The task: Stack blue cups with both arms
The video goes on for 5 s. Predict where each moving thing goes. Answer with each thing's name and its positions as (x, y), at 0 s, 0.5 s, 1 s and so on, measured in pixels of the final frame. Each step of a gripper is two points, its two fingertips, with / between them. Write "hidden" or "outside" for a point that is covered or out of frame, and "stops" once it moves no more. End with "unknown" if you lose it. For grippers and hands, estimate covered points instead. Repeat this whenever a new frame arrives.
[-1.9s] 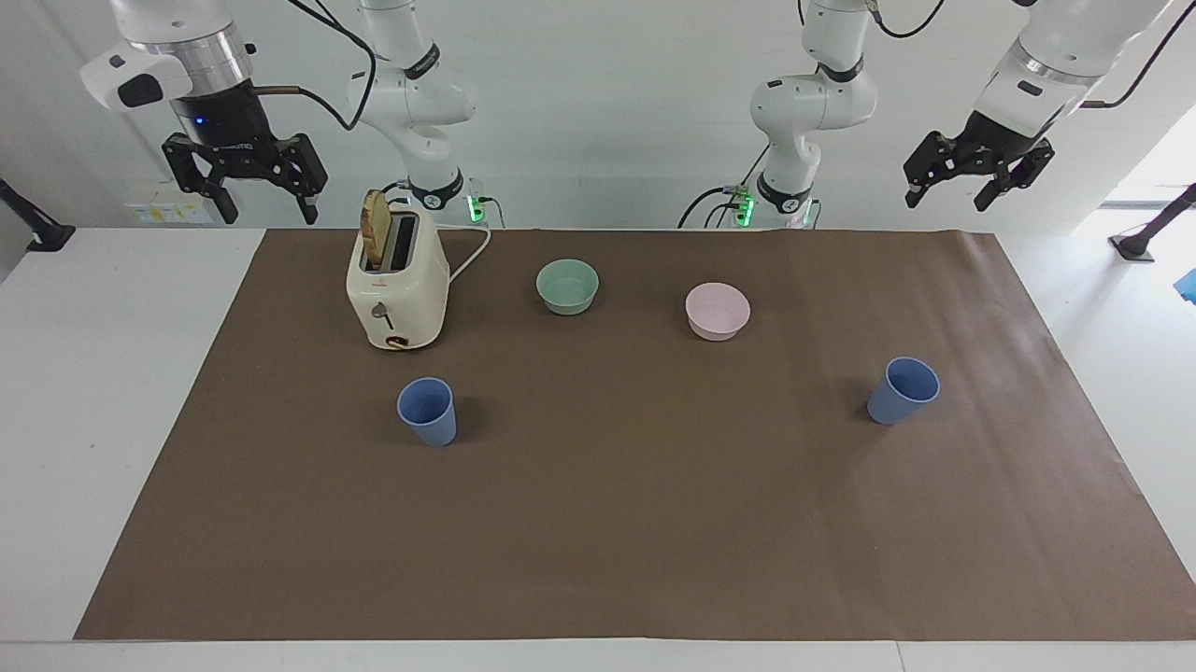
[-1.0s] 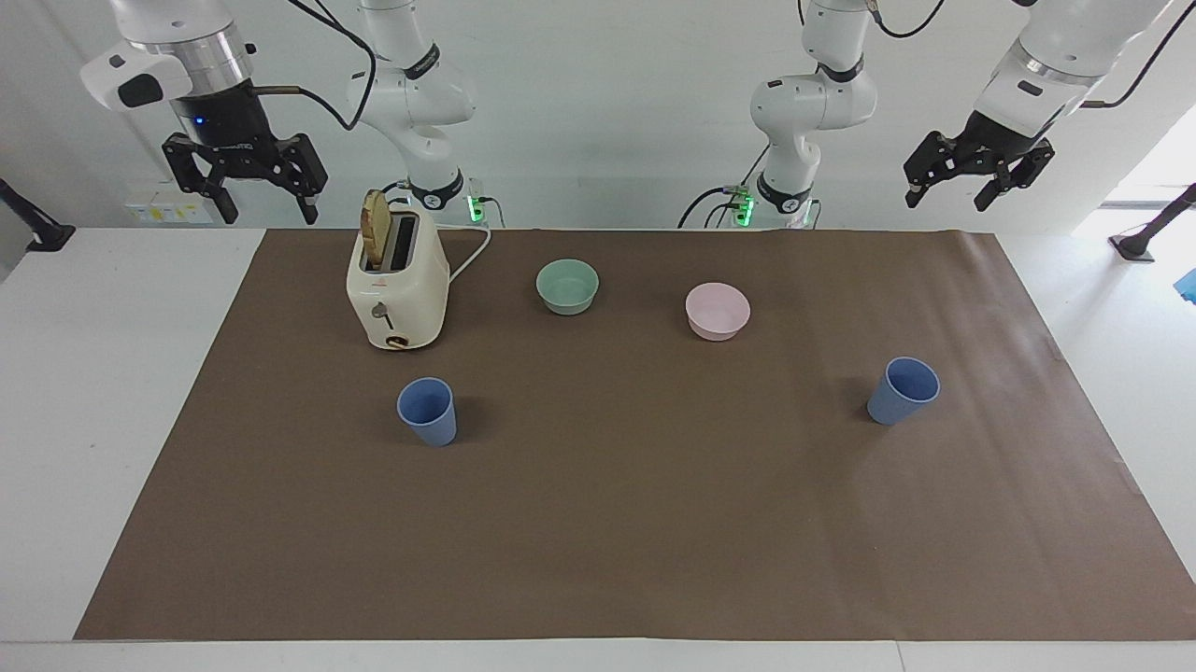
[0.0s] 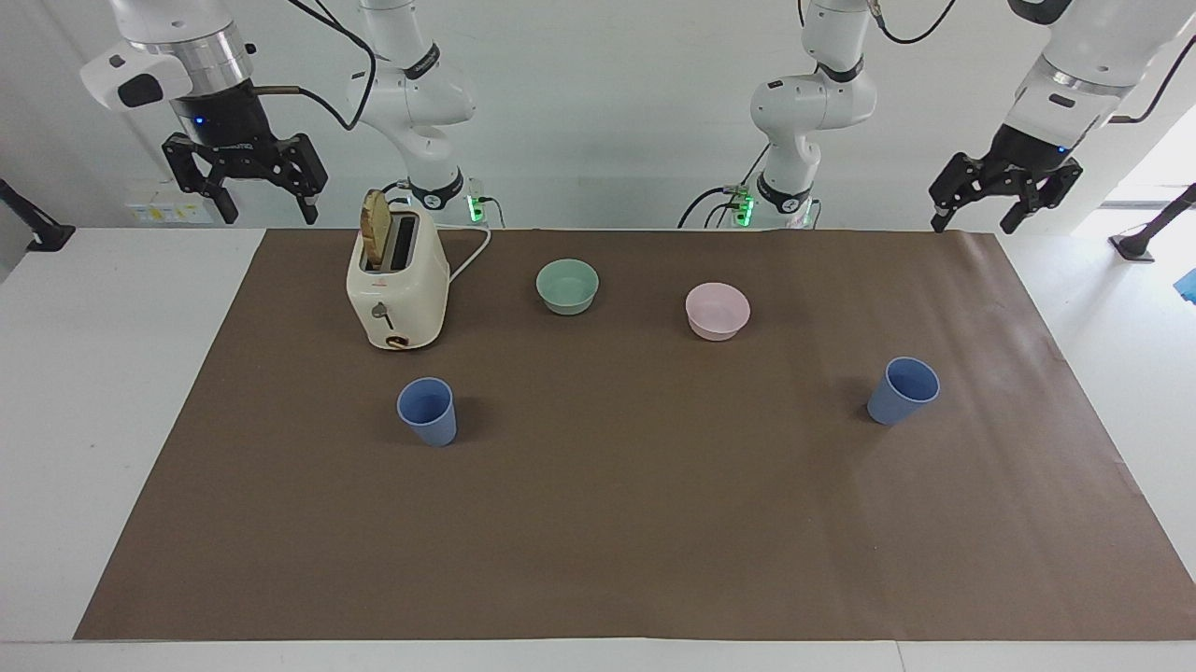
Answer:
blue cup: (903, 390) (903, 390) (903, 390) (902, 390) (899, 390) (889, 384) (762, 380) (678, 391) (655, 396) stops
robot's left gripper: (941, 228)/(1006, 228) (978, 315)/(1037, 311) (925, 372)/(974, 366) (909, 375)/(954, 369) (923, 380)/(928, 379) (919, 371)/(921, 371) (784, 362)/(786, 361) (688, 383)/(690, 382) (674, 385)/(677, 384) (668, 386)/(679, 382) (734, 385)/(784, 371)

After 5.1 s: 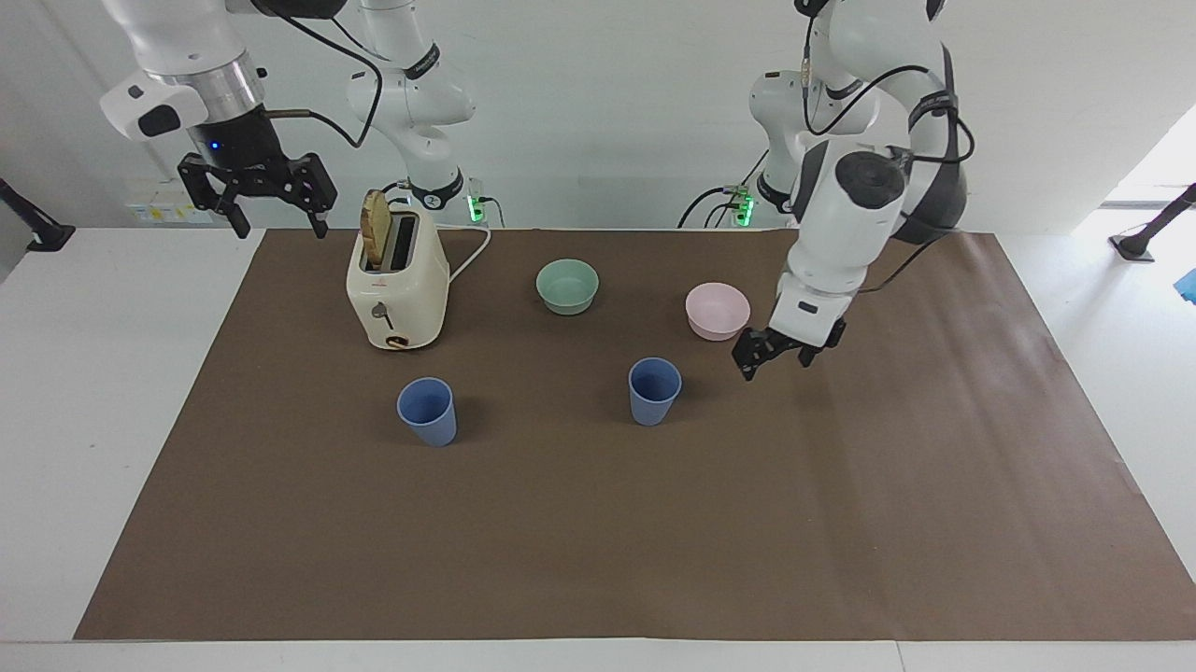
blue cup: (428, 411) (428, 411) (428, 411) (428, 411) (428, 411) (427, 412) (448, 404) (509, 368) (576, 353) (628, 342) (654, 347)
robot's left gripper: (755, 375)/(807, 362) (843, 311)/(905, 312) (882, 259)/(948, 264) (911, 211)/(980, 217) (913, 219)/(981, 224) (906, 227)/(974, 233) (905, 227)/(971, 232) stops
robot's right gripper: (249, 236)/(321, 237) (282, 291)/(348, 289) (331, 363)/(391, 359) (355, 401)/(412, 397) (372, 412)/(427, 407) (396, 415)/(409, 413) (419, 408)/(422, 408) (480, 365)/(483, 365) (551, 349)/(554, 349) (599, 337)/(602, 337) (624, 348)/(627, 348)

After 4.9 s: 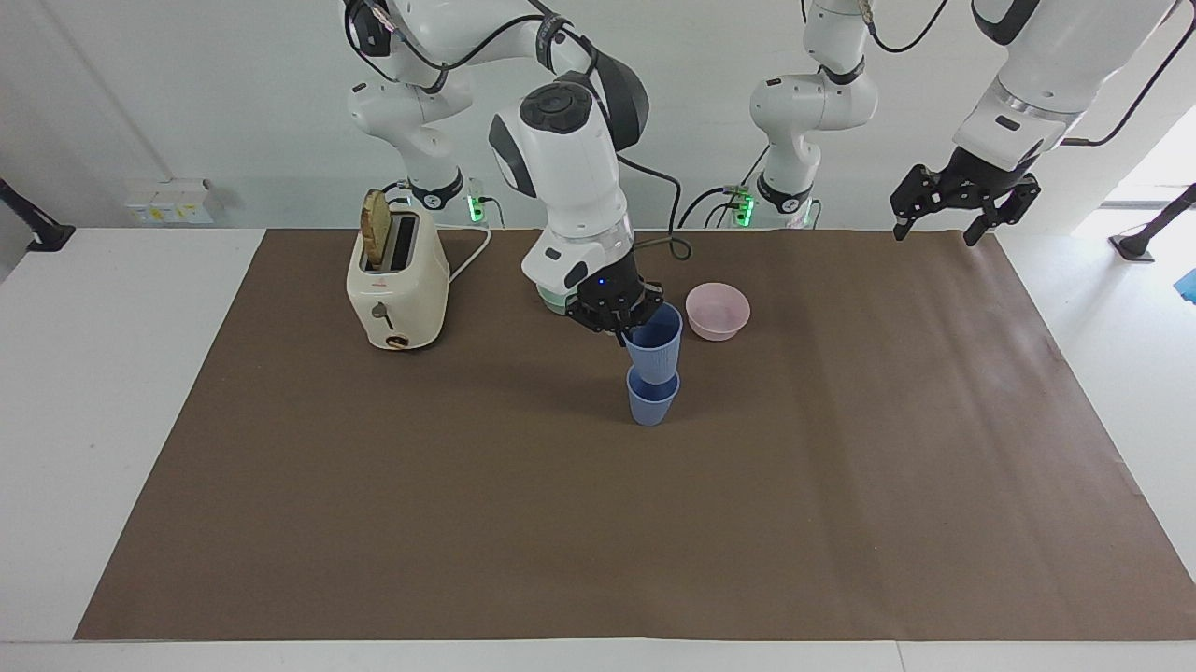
blue cup: (654, 343) (654, 357) (654, 362) (652, 366) (649, 369) (652, 377) stops
robot's right gripper: (623, 343)/(626, 343) (625, 356)/(628, 356) (626, 364)/(629, 364) (624, 366)/(627, 366) (621, 367)/(626, 366) (605, 368)/(644, 364) (550, 382)/(608, 379) (442, 367)/(505, 367) (334, 324)/(402, 327) (267, 280)/(338, 284) (257, 260)/(330, 264)

